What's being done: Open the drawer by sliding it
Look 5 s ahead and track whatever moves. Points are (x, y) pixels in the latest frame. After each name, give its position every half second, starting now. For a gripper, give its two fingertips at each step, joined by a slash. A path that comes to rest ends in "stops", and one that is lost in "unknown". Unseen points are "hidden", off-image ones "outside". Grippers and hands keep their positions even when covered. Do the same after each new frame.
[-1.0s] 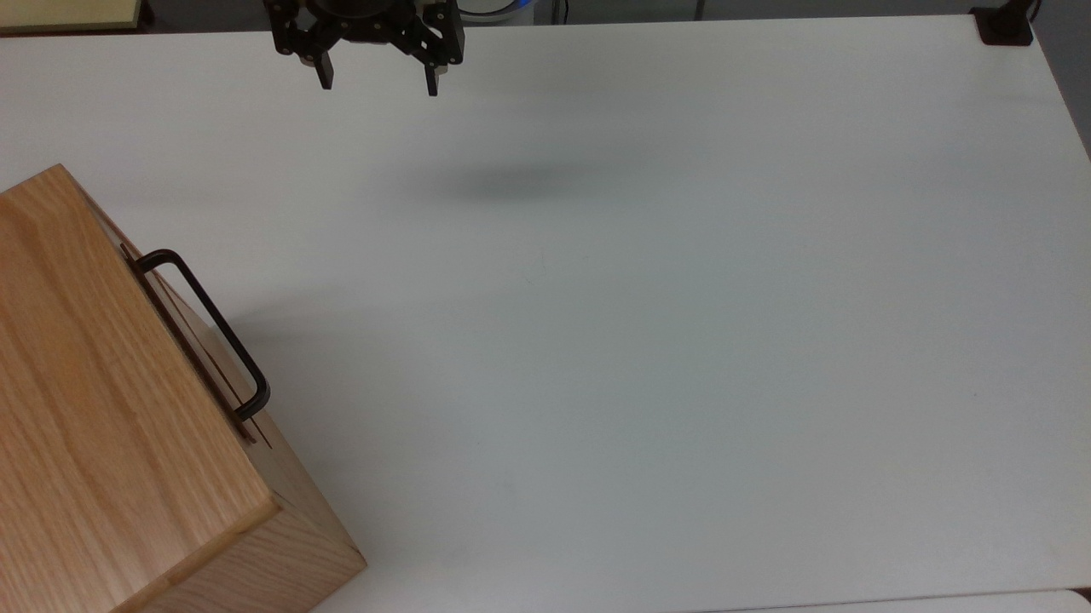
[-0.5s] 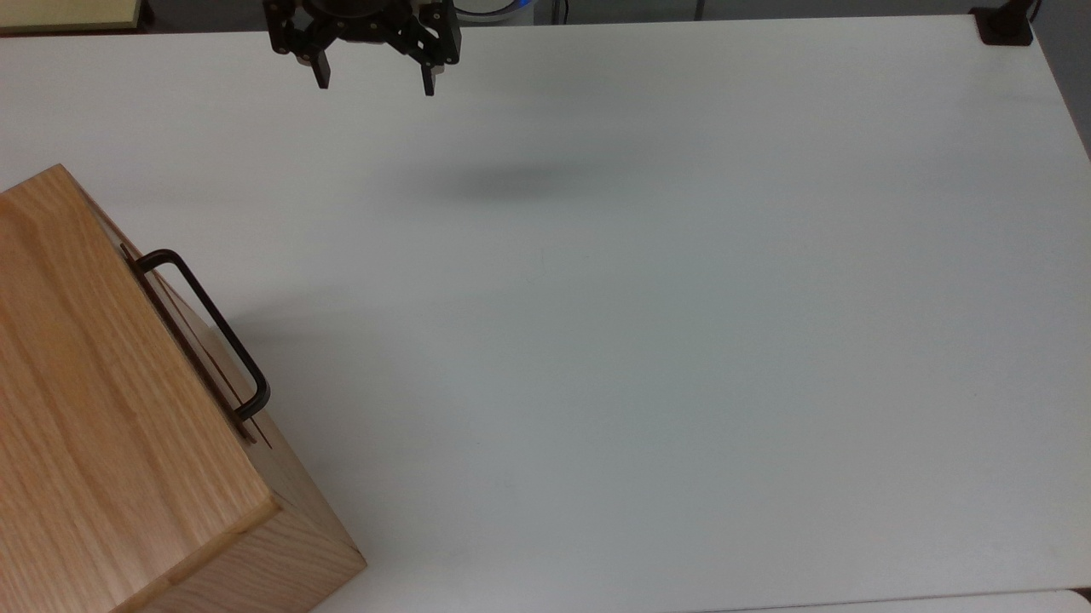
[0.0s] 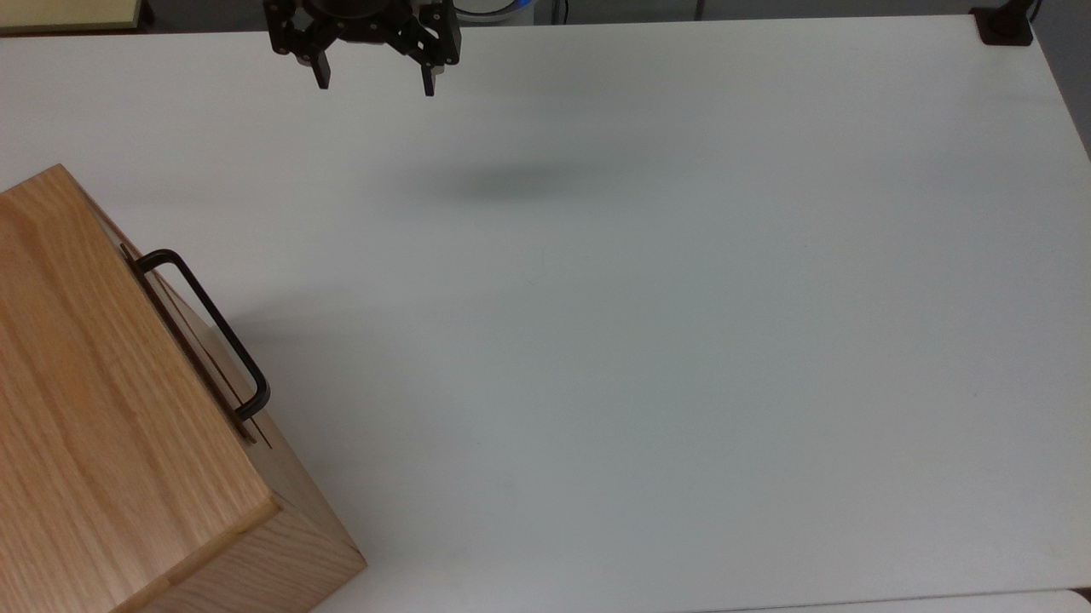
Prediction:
wooden drawer with black handle: (85, 417) (85, 417) (85, 417) (85, 417) (85, 417) (85, 417) (96, 411) (124, 395) (203, 348) (265, 315) (303, 291)
gripper: (331, 83)/(428, 90) (332, 94)/(428, 106) (331, 168)/(431, 178) (262, 239)/(368, 242) (204, 301)/(295, 304) (188, 321)/(238, 321) (199, 323)/(220, 323) (221, 313)/(241, 313) (321, 255)/(339, 256) (379, 230)/(395, 232) (422, 210)/(443, 212)

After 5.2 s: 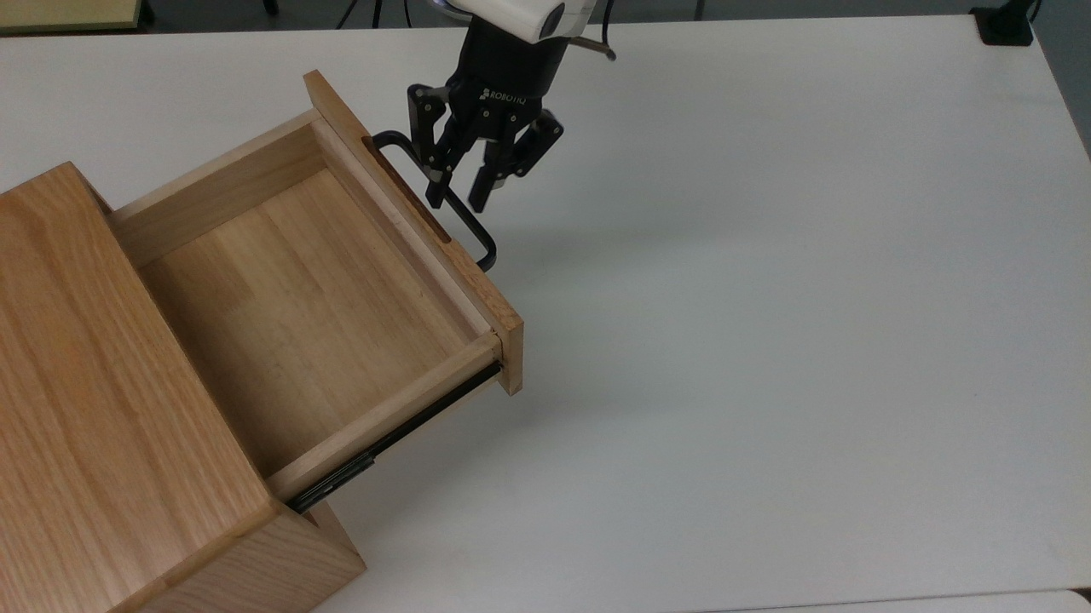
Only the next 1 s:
gripper: (435, 205)/(471, 209) (445, 100)/(532, 107) (402, 29)/(497, 39)

